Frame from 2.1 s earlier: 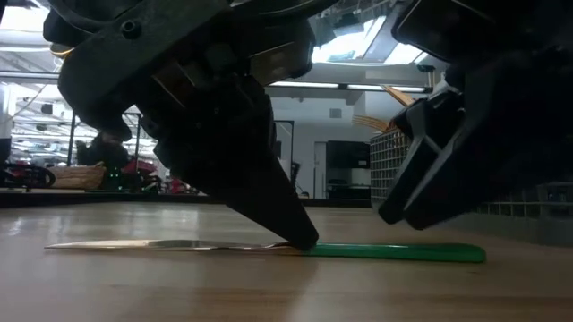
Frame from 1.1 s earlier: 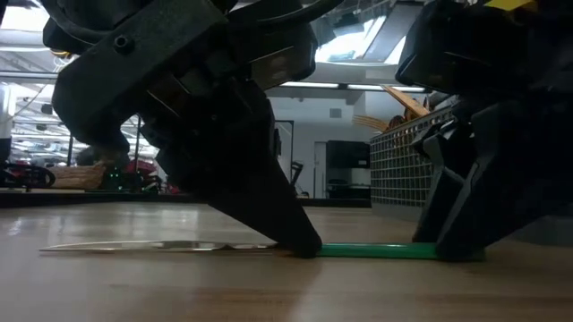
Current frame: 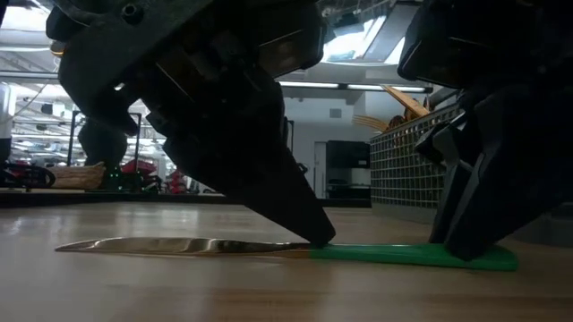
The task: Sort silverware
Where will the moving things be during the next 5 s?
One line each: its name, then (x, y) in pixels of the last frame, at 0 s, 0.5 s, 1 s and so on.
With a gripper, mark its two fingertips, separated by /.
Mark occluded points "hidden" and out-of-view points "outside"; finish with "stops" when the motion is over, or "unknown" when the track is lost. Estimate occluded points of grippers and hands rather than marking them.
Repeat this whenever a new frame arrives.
gold knife with green handle: (295, 251) (293, 251) (293, 251) (290, 252) (288, 253) (287, 256) (299, 258) (302, 258) (309, 255) (307, 253) (297, 254)
robot's left gripper: (326, 235)/(327, 236) (329, 234)/(331, 234) (335, 234)/(339, 235) (323, 255)/(326, 263) (316, 268)/(316, 269) (316, 267)/(316, 269) (315, 268)/(316, 276) (318, 265)/(319, 273) (334, 250)/(342, 252) (336, 246)/(344, 248) (335, 246)/(344, 248)
robot's right gripper: (468, 283)/(455, 279) (462, 279)/(449, 275) (460, 278)/(447, 274) (459, 277)/(447, 273) (455, 271)/(442, 268) (458, 270)/(442, 268) (516, 263)/(454, 263) (498, 269)/(453, 264) (486, 269)/(455, 264) (488, 260)/(457, 257) (529, 268)/(497, 255)

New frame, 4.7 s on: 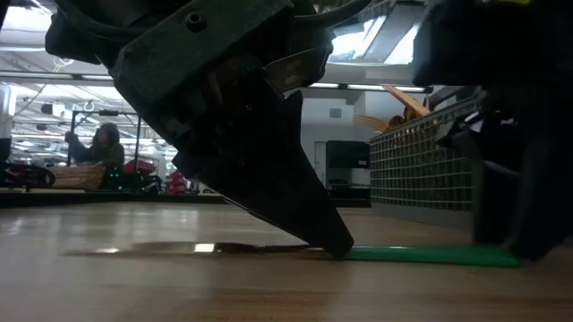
gold knife with green handle: (302, 253) (295, 255) (292, 255) (295, 251) (298, 249) (301, 250) (302, 254) (303, 258) (304, 259) (308, 259) (312, 260)
robot's left gripper: (336, 246)/(344, 248) (335, 246)/(344, 247) (335, 246)/(343, 248) (335, 246)/(343, 248) (335, 246)/(343, 248) (330, 249)/(334, 256) (315, 276)/(315, 284) (307, 293)/(307, 293) (305, 295)/(305, 296) (307, 295)/(307, 295) (320, 287)/(320, 288)
robot's right gripper: (517, 263)/(483, 254) (523, 268)/(492, 255) (481, 253)/(456, 241) (488, 284)/(459, 267) (493, 287)/(476, 279) (493, 288)/(477, 281) (515, 284)/(492, 280) (510, 282)/(488, 278) (509, 282)/(487, 278) (549, 216)/(523, 217) outside

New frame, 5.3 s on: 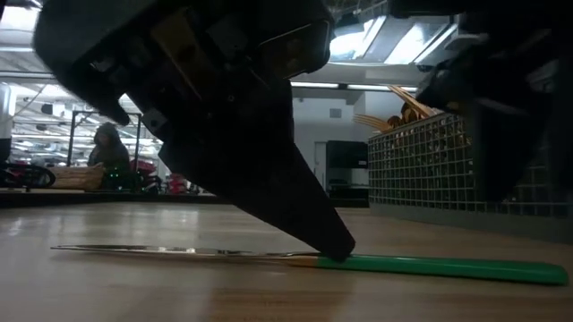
gold knife with green handle: (314, 261) (313, 261) (293, 263) (290, 263) (295, 263) (297, 263) (303, 265) (304, 267) (300, 267) (303, 271) (311, 278)
robot's left gripper: (320, 287)/(320, 287) (323, 285)/(323, 285) (332, 246)/(332, 246) (342, 228)/(342, 228) (335, 222)/(335, 222) (333, 223)/(333, 223) (337, 218)/(336, 220) (340, 214)/(332, 226) (326, 216)/(310, 228) (288, 231)/(255, 259) (293, 270)/(271, 307)
robot's right gripper: (560, 196)/(490, 203) (510, 305)/(450, 275) (508, 310)/(478, 295) (518, 316)/(486, 300) (504, 285)/(476, 275) (516, 284)/(486, 279) (545, 287)/(509, 283) (554, 270)/(516, 275) (562, 262)/(522, 271) (571, 261)/(530, 271) outside/(548, 248)

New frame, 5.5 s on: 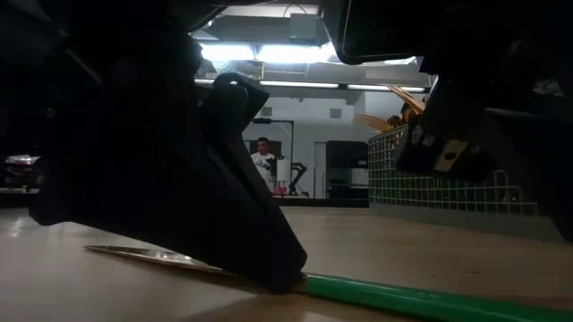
gold knife with green handle: (319, 286) (330, 273) (331, 272) (331, 272) (334, 273) (336, 274) (339, 271) (345, 265) (341, 263) (336, 263) (345, 265)
robot's left gripper: (283, 290)/(281, 293) (299, 285)/(298, 287) (289, 298)/(288, 300) (288, 299)/(288, 301) (290, 298)/(289, 300) (289, 299)/(289, 300) (306, 289)/(307, 290) (317, 280)/(317, 281) (317, 280)/(318, 280) (325, 274)/(326, 274) (344, 247)/(345, 248)
robot's right gripper: outside/(571, 233) (571, 212)/(509, 246) (570, 270)/(511, 278) outside/(540, 288) outside outside outside/(534, 275) outside/(529, 274) (542, 288)/(502, 267) outside/(527, 287) outside/(571, 308)

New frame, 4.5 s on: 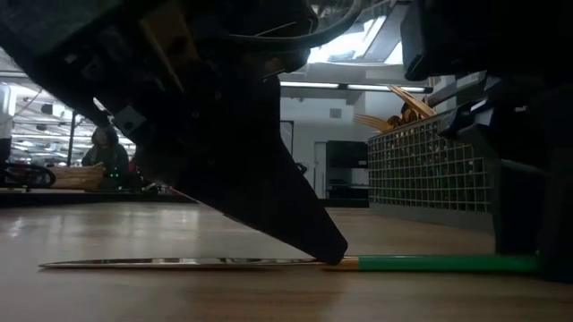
gold knife with green handle: (336, 263) (344, 265) (348, 266) (345, 264) (345, 264) (345, 264) (347, 264) (350, 264) (353, 265) stops
robot's left gripper: (322, 276)/(323, 277) (345, 247)/(345, 248) (344, 243)/(345, 243) (315, 263)/(315, 264) (313, 266)/(313, 266) (312, 268)/(312, 269) (311, 269)/(311, 270) (310, 270)/(311, 272) (310, 271)/(310, 272) (316, 267)/(316, 268) (324, 263)/(325, 263)
robot's right gripper: (571, 307)/(523, 285) outside/(567, 306) outside outside/(541, 277) (545, 223)/(508, 220) outside/(560, 262) outside/(555, 271) outside/(566, 294) outside outside/(537, 290) outside/(568, 302)

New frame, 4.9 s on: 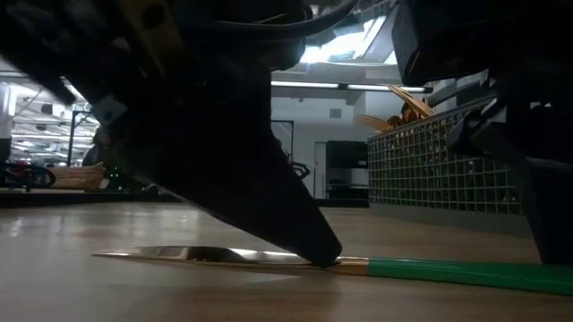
gold knife with green handle: (355, 267) (356, 269) (353, 269) (353, 269) (353, 269) (353, 269) (353, 270) (361, 268) (370, 265) stops
robot's left gripper: (324, 262)/(325, 262) (322, 267)/(323, 267) (321, 267)/(322, 266) (321, 266)/(323, 265) (322, 265)/(324, 265) (322, 265)/(323, 265) (326, 262)/(327, 262) (342, 253)/(344, 251) (385, 204)/(386, 203) (392, 191)/(402, 190) (381, 264)/(386, 274)
robot's right gripper: outside/(561, 299) outside outside outside outside outside outside outside outside/(561, 300) outside/(556, 298) outside/(555, 296)

